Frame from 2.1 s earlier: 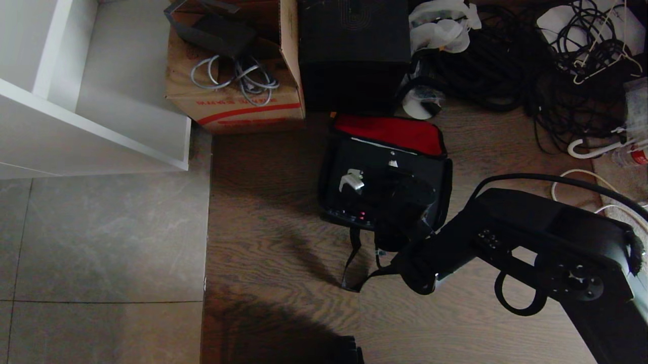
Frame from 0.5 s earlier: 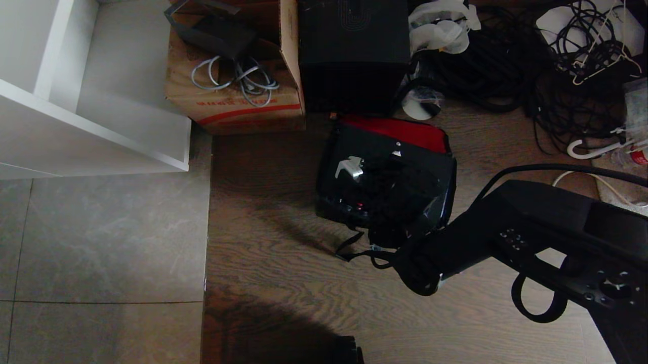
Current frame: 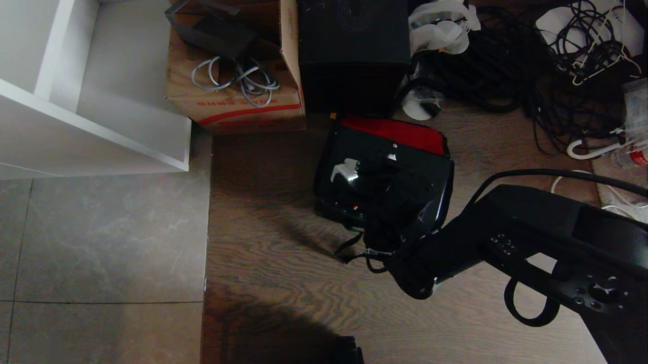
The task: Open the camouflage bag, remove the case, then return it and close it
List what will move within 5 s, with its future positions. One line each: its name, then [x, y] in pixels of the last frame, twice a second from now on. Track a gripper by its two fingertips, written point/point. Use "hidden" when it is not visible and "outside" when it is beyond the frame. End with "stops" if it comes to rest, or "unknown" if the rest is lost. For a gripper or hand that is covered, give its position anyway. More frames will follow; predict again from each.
black case with handle: [384, 182] [378, 185] [378, 183] [378, 183] [378, 182] [378, 182] [377, 181] [377, 180] [376, 180] [371, 183] [367, 186]
camouflage bag with red lining: [382, 177] [377, 178] [377, 177] [377, 177] [377, 177] [377, 177] [376, 177] [375, 176] [374, 176] [370, 178] [366, 180]
left gripper: outside outside outside outside outside [163, 280]/[163, 286] [231, 244]/[230, 248] [274, 216]/[273, 220] [288, 196]/[287, 200] [296, 198]/[295, 202] [303, 194]/[302, 198]
right gripper: [393, 154]/[385, 176] [388, 157]/[379, 179] [388, 155]/[379, 177] [388, 155]/[379, 177] [387, 155]/[379, 176] [387, 155]/[379, 176] [387, 154]/[378, 176] [385, 154]/[377, 175] [386, 155]/[377, 176] [381, 158]/[372, 179] [376, 163]/[368, 182]

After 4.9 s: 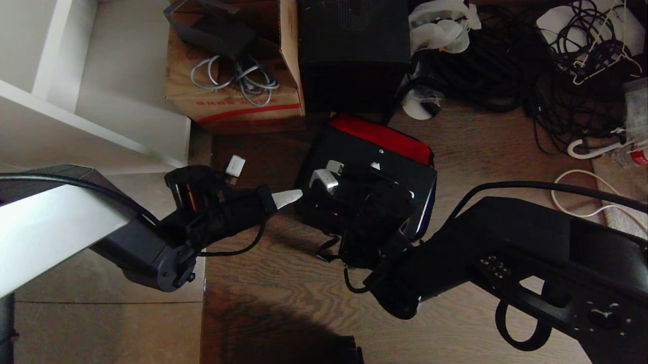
left gripper: [302, 192]/[301, 196] [307, 200]/[306, 204] [308, 202]/[307, 206] [308, 199]/[307, 203] [306, 203]/[305, 207] [311, 203]/[310, 207] [306, 208]/[305, 212] [288, 219]/[287, 223] [250, 233]/[250, 237] [160, 254]/[161, 258] [106, 267]/[108, 271]
right gripper: [377, 163]/[368, 182] [376, 163]/[368, 182] [377, 161]/[368, 181] [378, 160]/[369, 180] [376, 161]/[368, 181] [372, 158]/[363, 184] [371, 160]/[362, 187] [376, 169]/[364, 193] [380, 176]/[368, 197] [384, 175]/[371, 196] [387, 173]/[374, 195]

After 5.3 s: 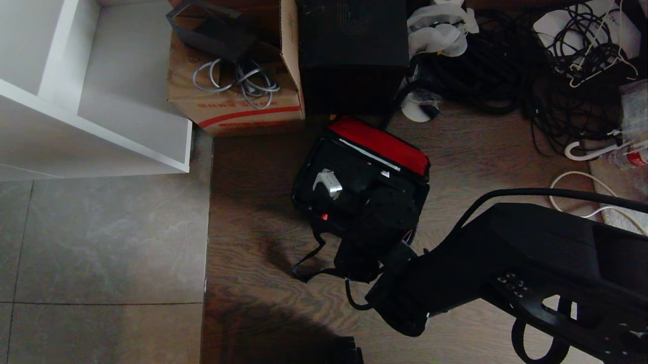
right gripper: [387, 171]/[374, 194] [385, 172]/[373, 194] [385, 173]/[373, 195] [383, 171]/[371, 194] [377, 180]/[366, 200] [372, 185]/[363, 203] [371, 184]/[363, 203] [373, 182]/[364, 201] [378, 174]/[369, 194] [384, 162]/[374, 185] [392, 154]/[380, 178]

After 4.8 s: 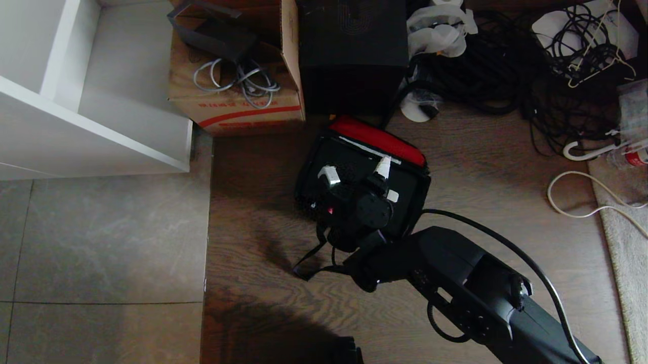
black case with handle: [362, 187] [368, 183] [368, 185] [369, 190] [360, 207] [351, 220] [350, 220] [350, 219] stops
camouflage bag with red lining: [363, 181] [367, 179] [367, 180] [369, 184] [361, 198] [353, 208] stops
right gripper: [388, 157]/[377, 180] [392, 154]/[381, 177] [389, 161]/[379, 182] [383, 175]/[374, 192] [370, 198]/[363, 210] [363, 208]/[355, 221] [362, 199]/[355, 217] [362, 189]/[355, 212] [361, 192]/[354, 213] [360, 201]/[352, 217] [363, 197]/[355, 213]

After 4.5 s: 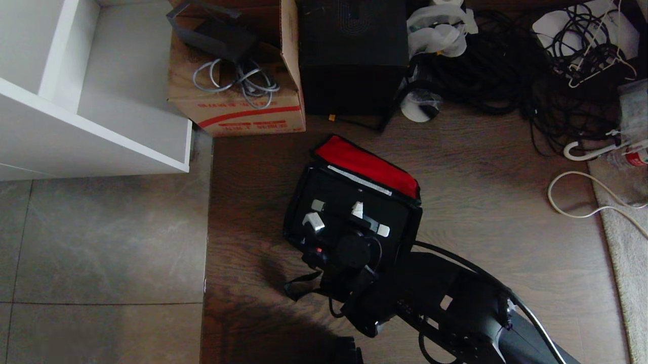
black case with handle: [351, 219] [353, 215] [356, 210] [359, 197] [362, 184] [368, 175] [369, 176] [371, 179] stops
camouflage bag with red lining: [353, 208] [355, 206] [357, 202] [359, 193] [360, 184] stops
right gripper: [359, 201]/[352, 217] [364, 196]/[355, 213] [368, 190]/[358, 207] [373, 174]/[362, 193] [378, 159]/[366, 178] [385, 144]/[371, 166] [386, 145]/[372, 167] [390, 147]/[375, 170] [385, 153]/[371, 173] stops

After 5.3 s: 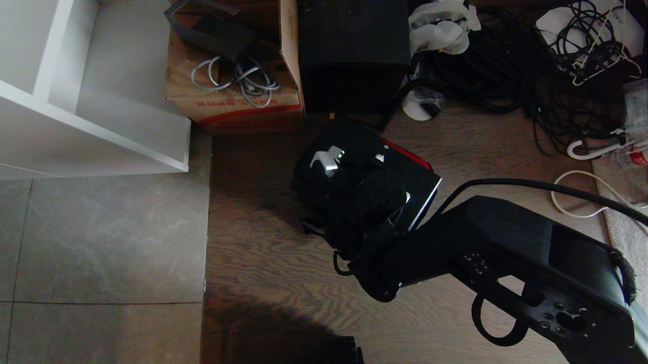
left gripper: outside [90, 337]/[92, 345] [137, 292]/[138, 299] [181, 227]/[182, 232] [217, 189]/[217, 194] [239, 186]/[239, 190] [251, 192]/[250, 196] [253, 200]/[253, 204] [242, 211]/[241, 215] [216, 228]/[217, 233] [172, 254]/[173, 259]

